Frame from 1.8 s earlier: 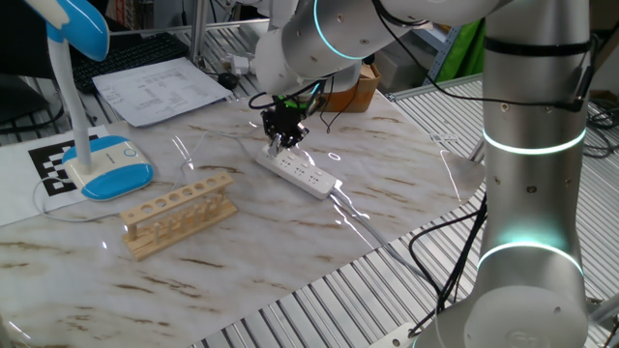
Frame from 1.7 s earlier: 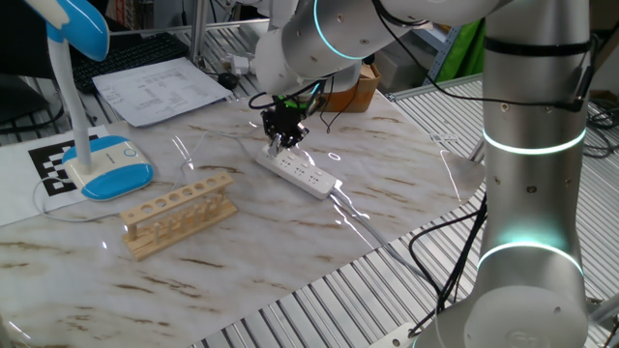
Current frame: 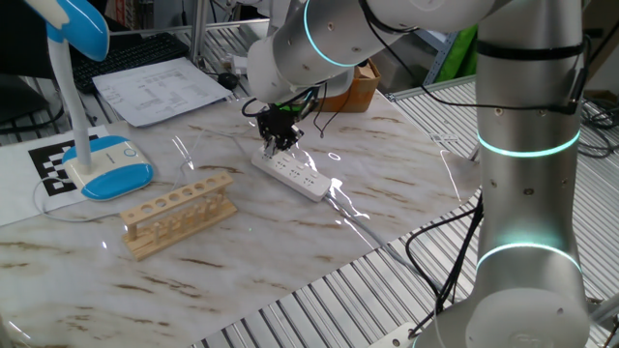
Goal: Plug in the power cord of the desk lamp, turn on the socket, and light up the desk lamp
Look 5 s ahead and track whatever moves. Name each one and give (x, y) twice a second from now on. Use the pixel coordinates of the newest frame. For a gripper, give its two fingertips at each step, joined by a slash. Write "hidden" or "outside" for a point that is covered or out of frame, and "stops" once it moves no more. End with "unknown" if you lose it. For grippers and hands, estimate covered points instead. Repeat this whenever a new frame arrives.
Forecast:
white lamp plug: (269, 150) (269, 150) (269, 150) (268, 150) (263, 145) (259, 141) (257, 139) (258, 140) (259, 145) (259, 150) (259, 153)
gripper: (269, 145)/(274, 149) (269, 145)/(275, 149) (269, 145)/(275, 149) (269, 145)/(274, 149) (259, 140)/(264, 144) (255, 137)/(261, 140) (256, 138)/(262, 141) (257, 138)/(263, 141) (259, 141)/(265, 145) (259, 145)/(265, 149) (259, 147)/(264, 150)

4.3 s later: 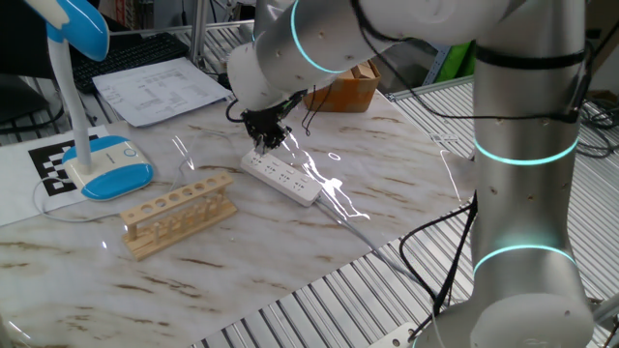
gripper: (259, 143)/(265, 147) (259, 146)/(265, 150) (259, 147)/(264, 150) (259, 148)/(264, 151) (260, 149)/(265, 153) (257, 151)/(262, 154) (255, 151)/(261, 155) stops

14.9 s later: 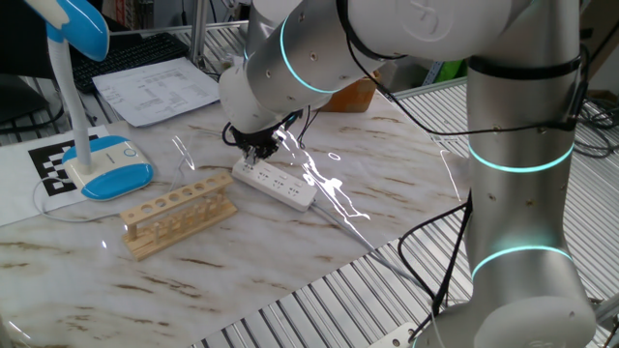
gripper: (249, 155)/(255, 158) (248, 159)/(254, 162) (246, 161)/(252, 164) (242, 161)/(252, 167) (236, 152)/(264, 165) (235, 148)/(270, 162) (243, 153)/(265, 161) (258, 153)/(261, 155) (263, 152)/(263, 152) stops

